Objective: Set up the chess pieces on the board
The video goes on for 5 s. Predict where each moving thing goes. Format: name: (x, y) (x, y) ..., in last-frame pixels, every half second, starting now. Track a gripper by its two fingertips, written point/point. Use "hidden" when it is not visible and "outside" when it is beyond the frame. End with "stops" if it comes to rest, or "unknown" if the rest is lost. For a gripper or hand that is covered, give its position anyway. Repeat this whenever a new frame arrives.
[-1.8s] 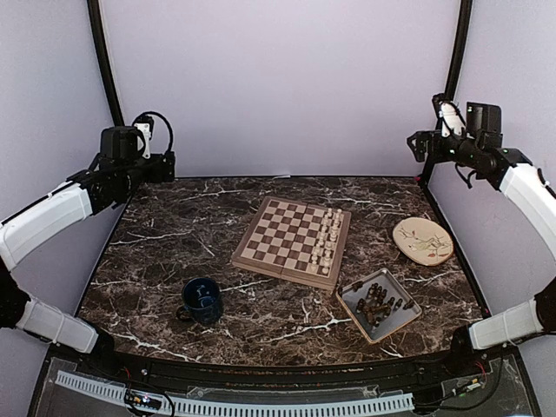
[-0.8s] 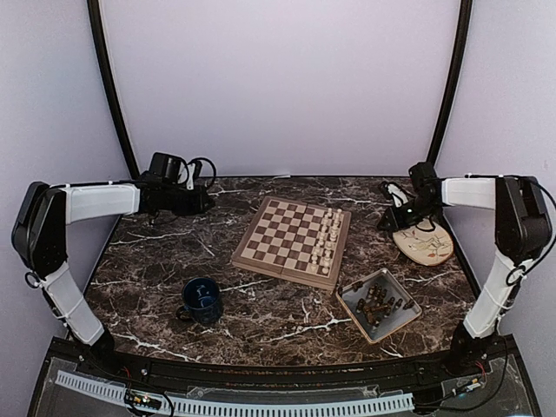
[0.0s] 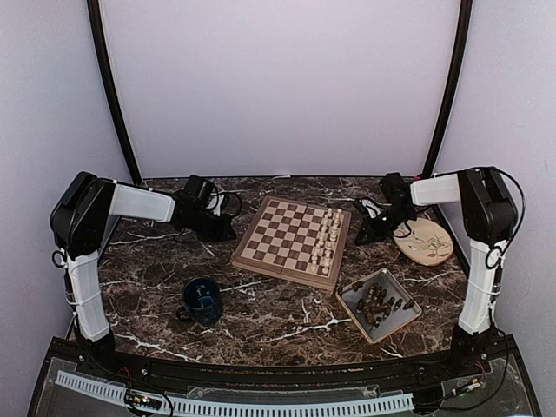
robot's left gripper: (235, 237)/(236, 237) (234, 253)/(235, 253) (240, 274)/(240, 274) (233, 268)/(233, 268) (221, 205)/(233, 210) (215, 166)/(239, 170) (211, 175)/(228, 181) stops
robot's right gripper: (356, 243)/(358, 243) (344, 237)/(345, 237) (338, 234)/(340, 234) (341, 231)/(344, 231) (364, 190)/(372, 186) (350, 246)/(353, 232) (344, 274)/(344, 260) (341, 292)/(340, 281) (339, 292)/(339, 284) stops

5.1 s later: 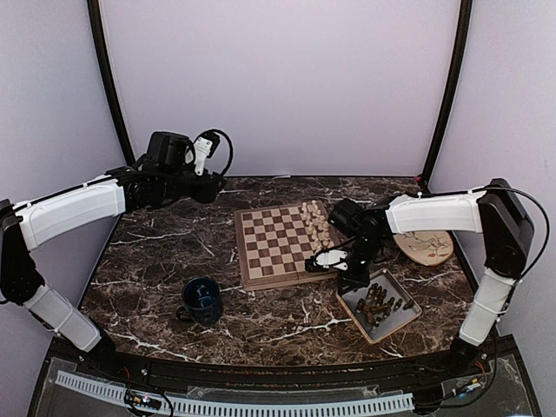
dark chess rook: (340, 290) (340, 290) (342, 291) (343, 291) (333, 268) (296, 248) (277, 248) (271, 248) stops
robot's left gripper: (207, 176)/(225, 183) (209, 178)/(226, 186) (210, 180)/(227, 188) (211, 180)/(229, 188) (208, 180)/(226, 187) (194, 175)/(213, 179) (186, 166)/(206, 169) (198, 171)/(216, 177) (243, 202)/(253, 208) (266, 231)/(277, 240) (268, 237)/(278, 245)
robot's right gripper: (340, 293)/(340, 286) (340, 292)/(340, 289) (344, 292)/(344, 289) (346, 288)/(346, 285) (334, 265)/(335, 262) (293, 243)/(294, 241) (275, 248)/(276, 245) (277, 245)/(280, 234) (356, 215)/(362, 206) (374, 220)/(381, 212) (374, 222)/(381, 214)

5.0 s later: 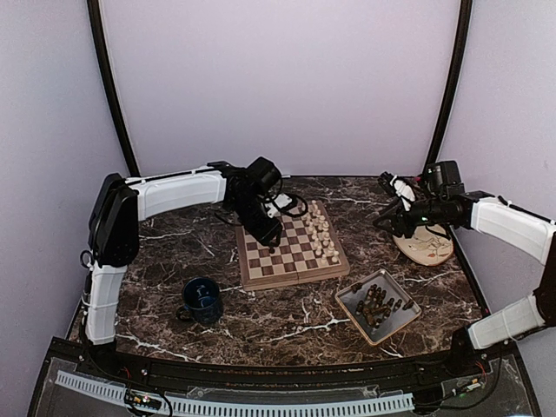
dark chess rook: (271, 248) (267, 242) (257, 228) (246, 215) (241, 207) (245, 212) (246, 214) (247, 214) (247, 214) hidden (247, 214)
robot's left gripper: (269, 237)/(278, 245) (267, 243)/(274, 249) (271, 245)/(274, 247) (261, 220)/(264, 222) (241, 202)/(244, 203) (244, 211)/(248, 212) (245, 213)/(248, 214) (244, 214)/(252, 217) (231, 185)/(258, 193) (239, 195)/(264, 213) (229, 164)/(257, 179)
robot's right gripper: (374, 223)/(380, 214) (371, 230)/(377, 221) (371, 230)/(377, 221) (371, 230)/(377, 221) (372, 231)/(378, 222) (372, 231)/(377, 222) (371, 232)/(377, 223) (371, 233)/(377, 225) (371, 234)/(377, 225) (371, 225)/(378, 212) (374, 259)/(378, 246)

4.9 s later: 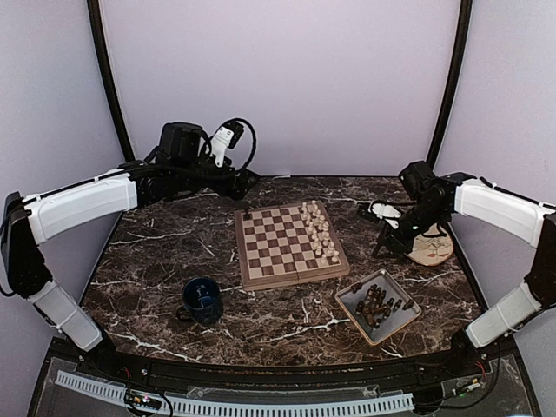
dark chess bishop: (360, 307) (360, 307) (360, 307) (360, 307) (359, 306) (353, 290) (331, 236) (311, 243) (291, 251) stops
robot's left gripper: (230, 163)/(258, 179) (223, 175)/(248, 188) (240, 176)/(256, 185) (242, 178)/(257, 187) (242, 179)/(258, 188) (244, 180)/(260, 189) (237, 176)/(253, 184) (210, 167)/(228, 171) (209, 167)/(226, 169) (252, 189)/(263, 195) (275, 228)/(285, 236)
robot's right gripper: (374, 256)/(378, 243) (364, 284)/(365, 269) (358, 305)/(356, 289) (360, 307)/(359, 297) (360, 309)/(359, 306) (358, 291)/(358, 288) (330, 229)/(330, 226) (293, 242)/(293, 239) (288, 252)/(290, 245) (338, 219)/(342, 209) (365, 226)/(371, 216)

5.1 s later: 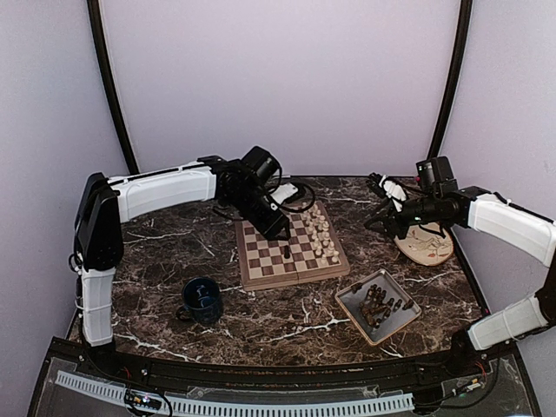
dark chess bishop: (287, 252) (287, 252) (286, 252) (285, 250) (275, 242) (254, 227) (250, 232) (248, 232) (246, 226) stops
robot's left gripper: (279, 229)/(288, 238) (284, 239)/(293, 247) (283, 244)/(289, 250) (285, 248)/(287, 251) (278, 238)/(280, 240) (251, 223)/(254, 225) (249, 228)/(252, 230) (246, 229)/(249, 231) (244, 221)/(247, 223) (247, 221)/(250, 222) (245, 224)/(250, 227)

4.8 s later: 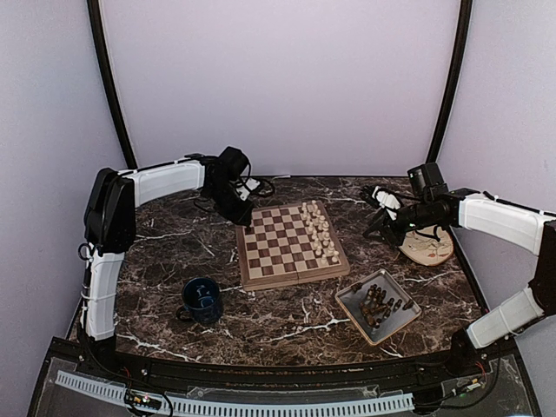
square metal tray: (378, 307) (378, 307) (378, 307) (378, 307) (378, 307) (378, 307) (378, 307) (378, 307) (378, 307) (376, 304) (366, 299)
robot's left gripper: (246, 223)/(249, 225) (245, 224)/(251, 227) (247, 225)/(251, 226) (247, 224)/(252, 226) (250, 208)/(258, 212) (250, 198)/(258, 204) (255, 196)/(263, 202) stops
robot's right gripper: (364, 235)/(369, 225) (364, 235)/(369, 225) (365, 235)/(369, 225) (365, 236)/(369, 226) (366, 230)/(371, 220) (377, 250)/(380, 238) (375, 286)/(377, 274) (371, 292)/(372, 283) (367, 291)/(368, 287) (361, 282)/(361, 277) (339, 269)/(339, 265)

